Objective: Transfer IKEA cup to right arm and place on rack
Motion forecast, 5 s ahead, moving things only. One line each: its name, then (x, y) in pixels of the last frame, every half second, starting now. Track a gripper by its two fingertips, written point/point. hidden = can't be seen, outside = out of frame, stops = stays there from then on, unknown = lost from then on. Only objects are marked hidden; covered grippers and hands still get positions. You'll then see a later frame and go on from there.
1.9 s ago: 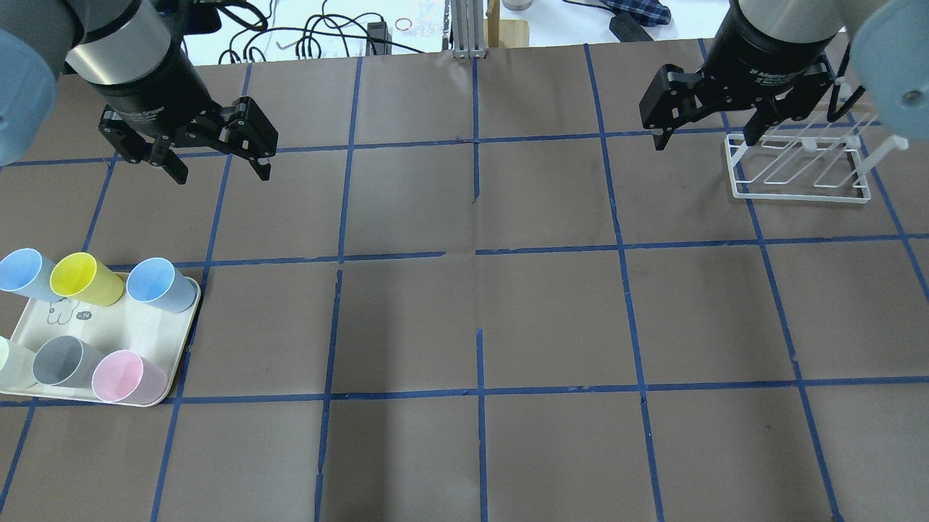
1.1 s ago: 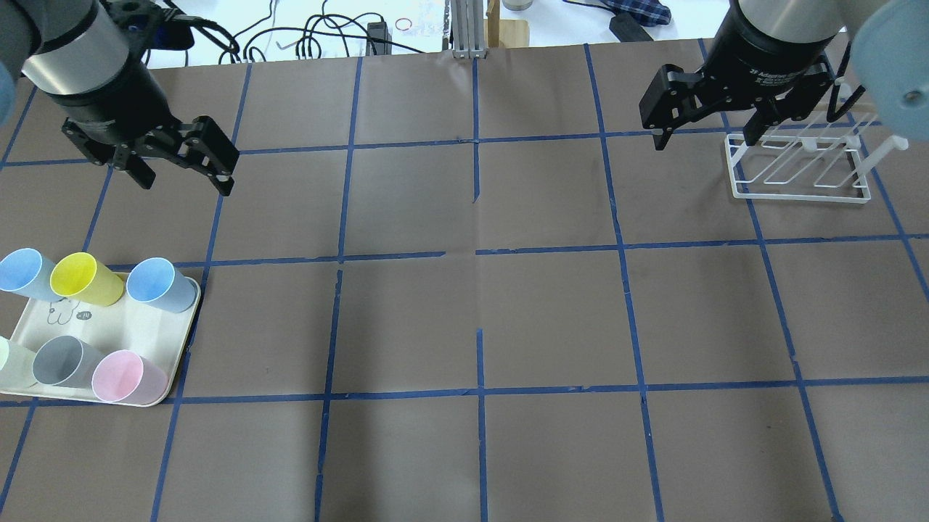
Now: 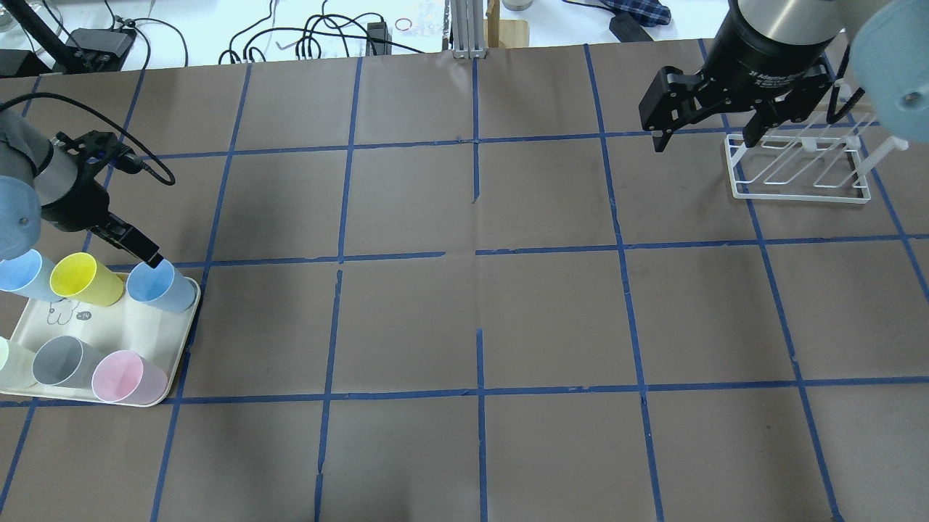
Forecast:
light blue cup: (161, 286) (161, 286) (161, 286) (161, 286) (160, 283) (151, 261) (196, 235) (379, 173) (482, 162) (535, 145) (578, 117)
robot's left gripper: (113, 236)/(155, 258) (117, 242)/(153, 265) (124, 244)/(158, 267) (133, 257)/(157, 272) (139, 273)/(143, 276) (132, 255)/(133, 255) (210, 219)/(211, 219) (361, 182)/(361, 181) (485, 187)/(485, 185) (534, 156)/(534, 155) (566, 148)/(566, 146)
robot's right gripper: (659, 145)/(743, 142) (659, 146)/(743, 142) (658, 146)/(742, 142) (658, 146)/(742, 142) (659, 144)/(743, 141) (658, 135)/(739, 135) (663, 124)/(731, 149) (630, 97)/(676, 152) (602, 35)/(626, 115) outside/(658, 79) (657, 23)/(662, 121)

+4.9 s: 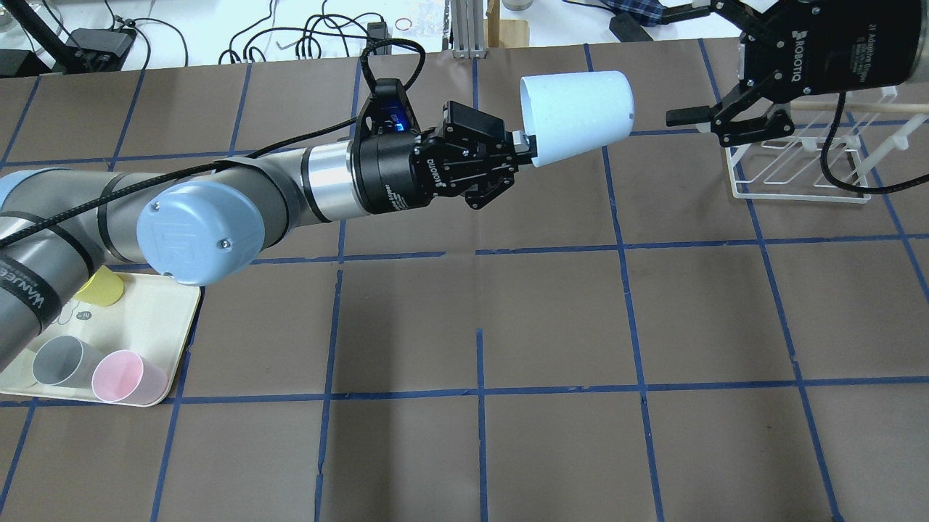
light blue cup: (576, 116) (582, 118) (588, 120) (589, 122) (589, 122) (589, 123) (589, 124) (590, 123) (596, 110) (659, 128) (726, 148)
robot's left gripper: (558, 147)/(558, 145) (572, 150)/(572, 148) (573, 151)/(572, 149) (572, 152)/(572, 150) (573, 151)/(572, 149) (572, 152)/(572, 150) (573, 153)/(573, 151) (570, 168)/(569, 135) (482, 167)/(478, 113) (411, 207)/(420, 159) (360, 235)/(392, 203)
robot's right gripper: (660, 14)/(664, 111) (647, 43)/(653, 145) (641, 56)/(648, 162) (630, 63)/(638, 169) (620, 67)/(630, 172) (619, 66)/(628, 167) (612, 80)/(620, 156) (612, 80)/(619, 153) (618, 68)/(625, 142) (643, 114)/(665, 170) (713, 151)/(752, 176)

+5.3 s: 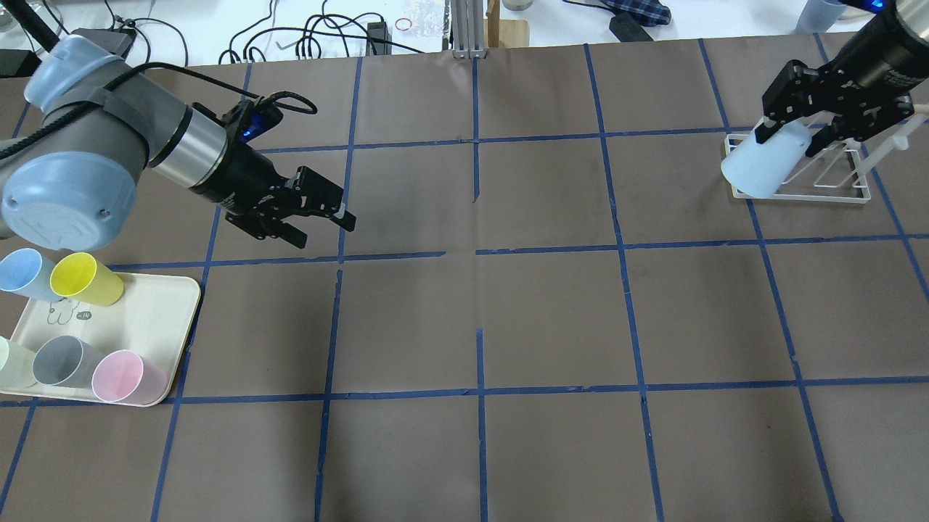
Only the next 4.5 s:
light blue cup: (765, 160) (782, 151) (799, 142) (816, 133) (811, 135) (794, 152) (794, 157) stops
robot's left gripper: (311, 240)/(355, 224) (225, 191)/(289, 196) (199, 168)/(273, 172) (196, 173)/(271, 174) (202, 169)/(275, 170) stops
robot's right gripper: (753, 142)/(797, 155) (805, 122)/(853, 125) (810, 115)/(858, 116) (804, 118)/(851, 118) (793, 126)/(838, 127) (780, 134)/(825, 135) (782, 127)/(845, 126) (753, 117)/(822, 120) (692, 149)/(773, 150) (641, 170)/(726, 163)

